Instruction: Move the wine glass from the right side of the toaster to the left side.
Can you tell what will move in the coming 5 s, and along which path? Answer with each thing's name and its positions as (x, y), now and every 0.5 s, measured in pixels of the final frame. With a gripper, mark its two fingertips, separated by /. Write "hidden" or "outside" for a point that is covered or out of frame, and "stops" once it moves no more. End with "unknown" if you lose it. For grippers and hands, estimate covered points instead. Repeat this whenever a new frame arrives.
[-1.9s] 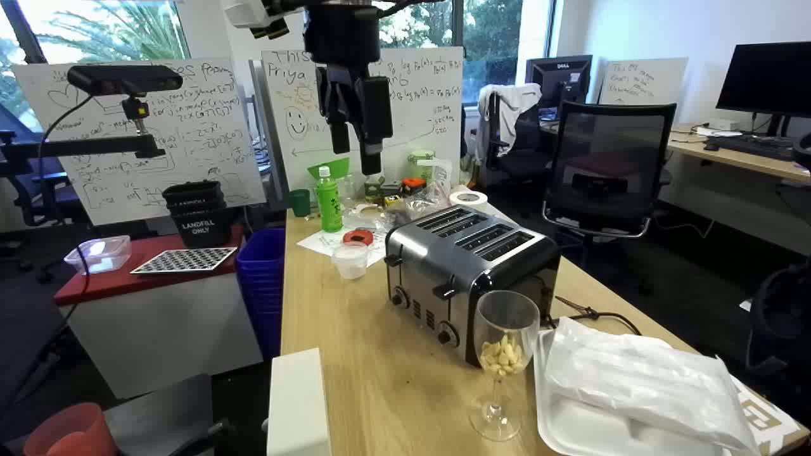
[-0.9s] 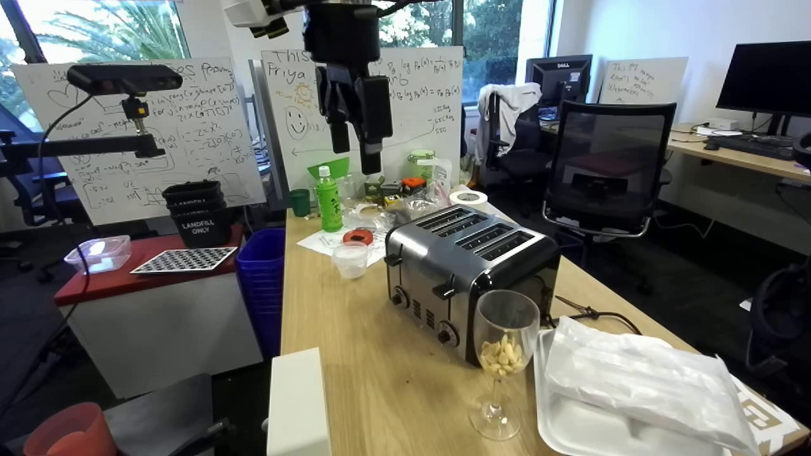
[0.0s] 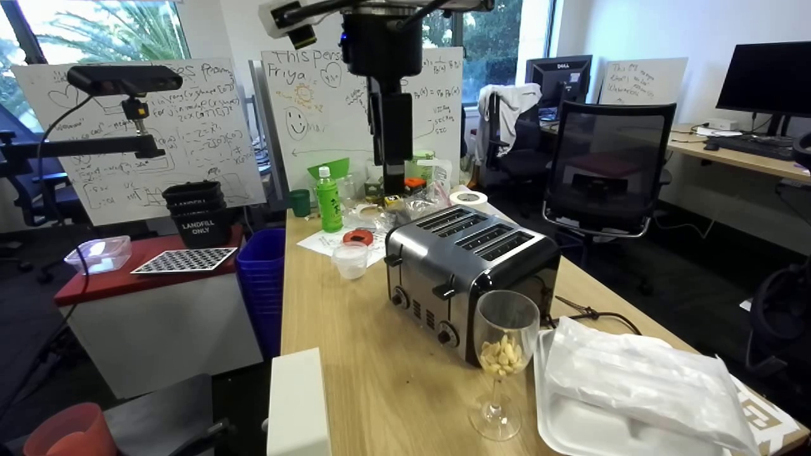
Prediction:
wine glass with nuts: (503, 360) (503, 360) (503, 360) (503, 360) (503, 360) (503, 360) (503, 360) (502, 361) (504, 356) (505, 350) (467, 310)
gripper: (394, 192)/(382, 165) (396, 206)/(394, 175) (398, 221)/(406, 189) (426, 274)/(456, 239) (455, 296)/(500, 266) (456, 324)/(509, 301) (445, 340)/(498, 321) (457, 345)/(484, 336) (479, 336)/(484, 334) (479, 323)/(484, 322) (442, 289)/(446, 287)

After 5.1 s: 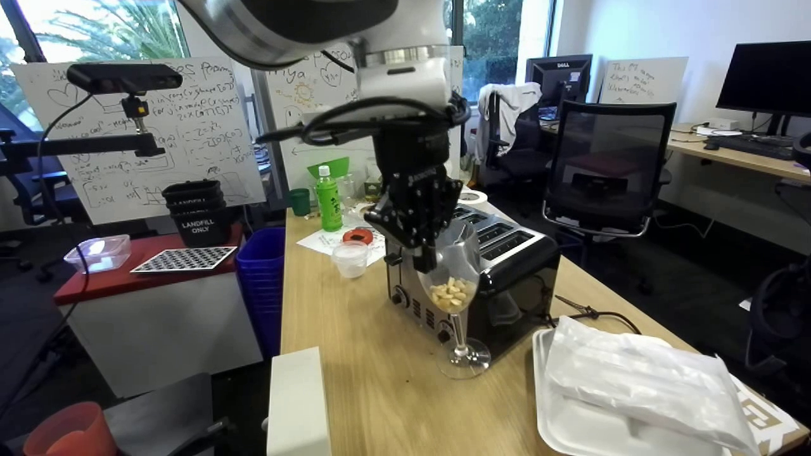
wine glass with nuts: (452, 296) (398, 251) (361, 218) (346, 190) (335, 162) (343, 130) (349, 136) (365, 163) (373, 191) (375, 212) (377, 219)
gripper: (424, 270)/(427, 267) (374, 225)/(376, 223) (341, 189)/(341, 187) (341, 189)/(341, 187) (322, 138)/(322, 137) (332, 100)/(331, 100) (345, 107)/(344, 107) (365, 138)/(363, 138) (377, 167)/(375, 167) (375, 193)/(374, 193) (380, 198)/(378, 198)

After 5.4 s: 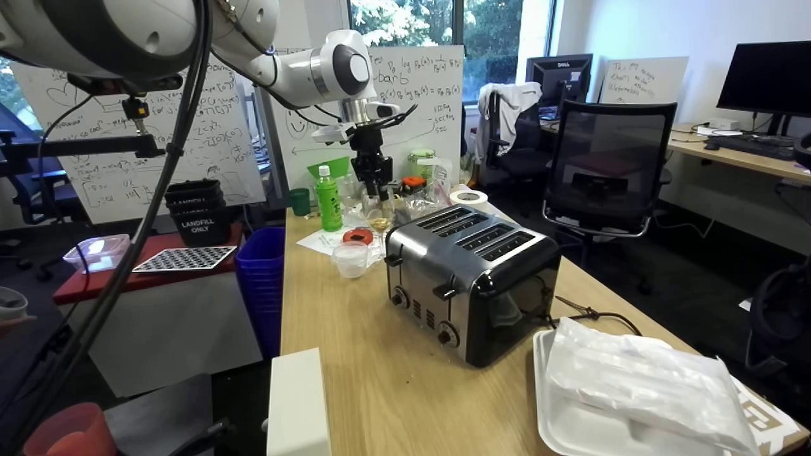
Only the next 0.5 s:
gripper: (383, 200)/(372, 198) (391, 170)/(371, 168)

